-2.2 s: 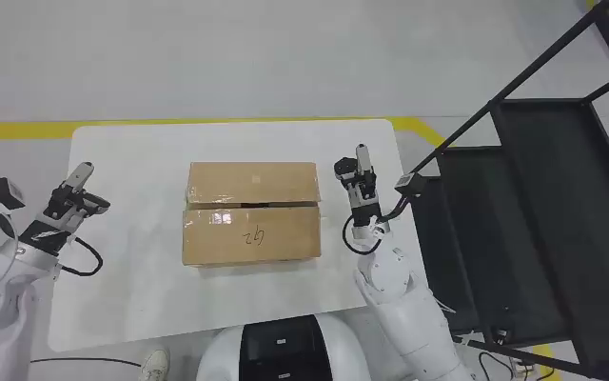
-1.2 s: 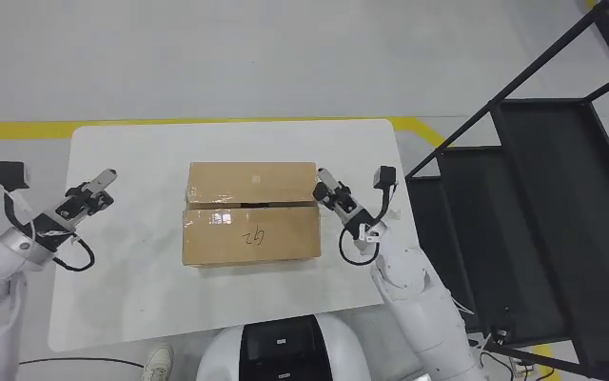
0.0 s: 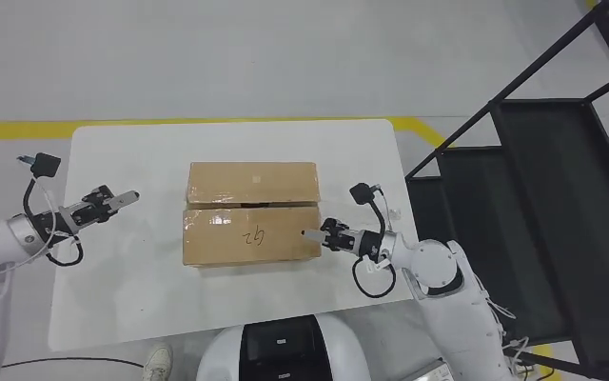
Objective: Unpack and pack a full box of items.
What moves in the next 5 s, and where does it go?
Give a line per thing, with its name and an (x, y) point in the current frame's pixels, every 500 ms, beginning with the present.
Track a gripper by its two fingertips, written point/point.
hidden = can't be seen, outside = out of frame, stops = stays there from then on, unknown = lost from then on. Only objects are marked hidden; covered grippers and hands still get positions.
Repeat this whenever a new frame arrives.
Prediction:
robot's left gripper: (119, 195)/(137, 196) (111, 190)/(126, 191) (111, 190)/(126, 191) (129, 198)/(143, 202) (151, 231)/(164, 245) (174, 217)/(165, 221) (195, 204)/(191, 191) (194, 210)/(184, 194) (208, 184)/(192, 162) (211, 150)/(195, 122) (213, 146)/(196, 117)
robot's right gripper: (303, 233)/(323, 229) (302, 214)/(322, 214) (304, 244)/(310, 237) (282, 309)/(296, 292) (278, 298)/(298, 281) (321, 310)/(317, 286) (349, 294)/(335, 275) (350, 294)/(335, 276) (355, 287)/(339, 271) (351, 280)/(338, 268) (350, 278)/(337, 268)

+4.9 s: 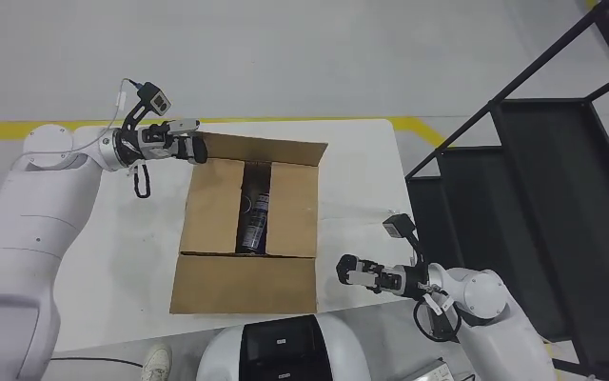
cardboard box: (249, 210) (249, 210) (249, 210) (249, 210) (249, 210) (249, 210) (257, 215) (263, 218) stops
spray can with red cap: (257, 220) (257, 220) (257, 220) (257, 220) (257, 220) (257, 220) (264, 223) (269, 225) stops
robot's left gripper: (211, 150)/(195, 122) (218, 120)/(206, 87) (203, 126)/(213, 98) (201, 134)/(218, 111) (186, 130)/(178, 103) (175, 170)/(177, 157) (201, 203)/(201, 191) (184, 187)/(177, 172) (158, 172)/(122, 162) (139, 163)/(75, 159) (126, 161)/(49, 158)
robot's right gripper: (350, 278)/(337, 268) (350, 278)/(337, 268) (350, 278)/(337, 268) (350, 278)/(337, 268) (350, 278)/(337, 268) (286, 277)/(294, 270) (259, 237)/(279, 236) (259, 237)/(279, 236) (237, 223)/(266, 233) (196, 254)/(225, 254) (139, 271)/(184, 260)

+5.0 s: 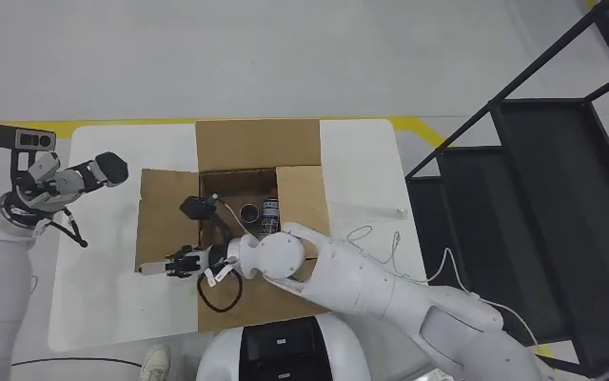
robot's left gripper: (126, 161)/(49, 158) (156, 167)/(99, 150) (172, 180)/(149, 157) (184, 194)/(189, 175) (177, 180)/(179, 165) (223, 171)/(238, 174) (260, 175)/(284, 180) (266, 192)/(291, 193) (291, 183)/(313, 178) (329, 182)/(337, 183) (341, 178)/(351, 176)
robot's right gripper: (139, 271)/(184, 260) (140, 296)/(188, 274) (217, 293)/(239, 276) (284, 265)/(287, 255) (287, 274)/(290, 263) (321, 255)/(313, 249) (337, 244)/(325, 247) (335, 238)/(325, 245) (341, 238)/(330, 246) (331, 256)/(325, 255) (366, 227)/(358, 240)

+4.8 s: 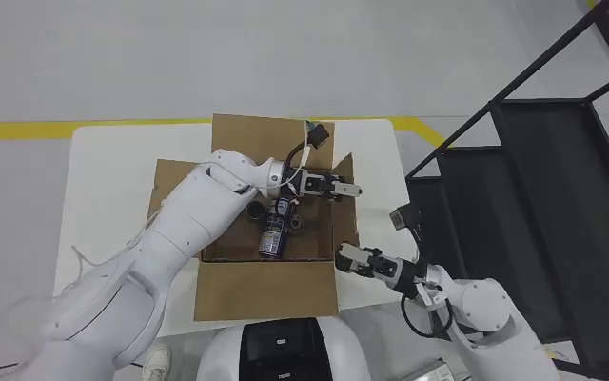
robot's left gripper: (348, 190)/(358, 191) (305, 145)/(306, 142) (216, 164)/(202, 166) (189, 174)/(169, 178) stops
robot's right gripper: (343, 248)/(337, 253) (366, 222)/(367, 242) (343, 219)/(358, 243) (332, 211)/(350, 230) (275, 226)/(310, 231) (261, 225)/(305, 226) (261, 225)/(305, 226) (261, 225)/(305, 226) (261, 225)/(305, 226) (261, 225)/(305, 226) (255, 221)/(302, 224)

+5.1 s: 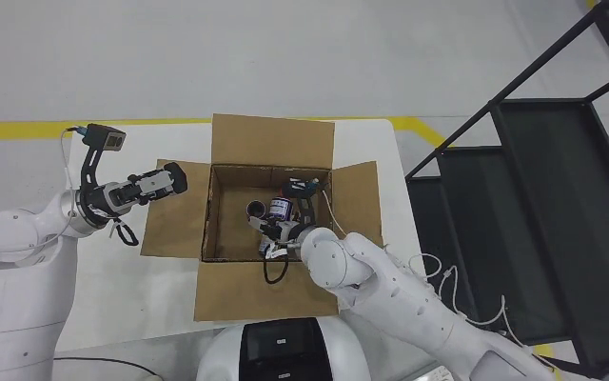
spray can with red cap: (276, 224) (276, 224) (276, 226) (275, 225) (275, 223) (273, 216) (272, 208) (292, 205) (308, 210) (313, 205) (409, 151)
robot's right gripper: (247, 221)/(297, 222) (241, 218)/(293, 219) (249, 213)/(297, 224) (246, 222)/(295, 228) (258, 225)/(289, 230) (258, 225)/(283, 228) (254, 216)/(280, 220) (279, 203)/(299, 210) (299, 209)/(311, 215) (303, 202)/(311, 209) (410, 138)/(399, 155)

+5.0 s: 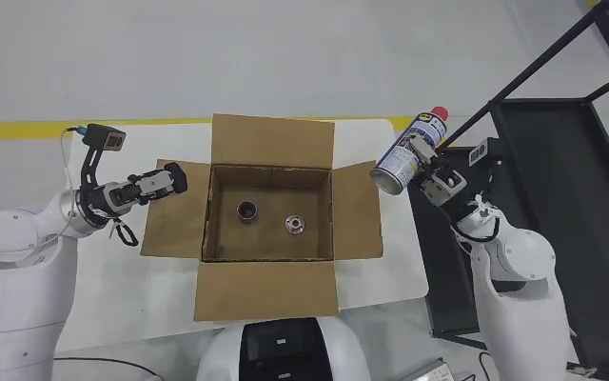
spray can with red cap: (409, 151) (412, 159) (412, 159) (412, 159) (419, 161) (431, 172) (428, 188) (424, 191) (426, 190) (419, 187) (410, 183)
robot's right gripper: (410, 138)/(399, 155) (414, 146)/(402, 163) (414, 146)/(403, 163) (414, 146)/(403, 163) (414, 146)/(403, 163) (435, 167)/(427, 178) (416, 185)/(421, 189) (414, 190)/(421, 192) (417, 185)/(434, 188) (403, 184)/(425, 186) (393, 182)/(415, 184)

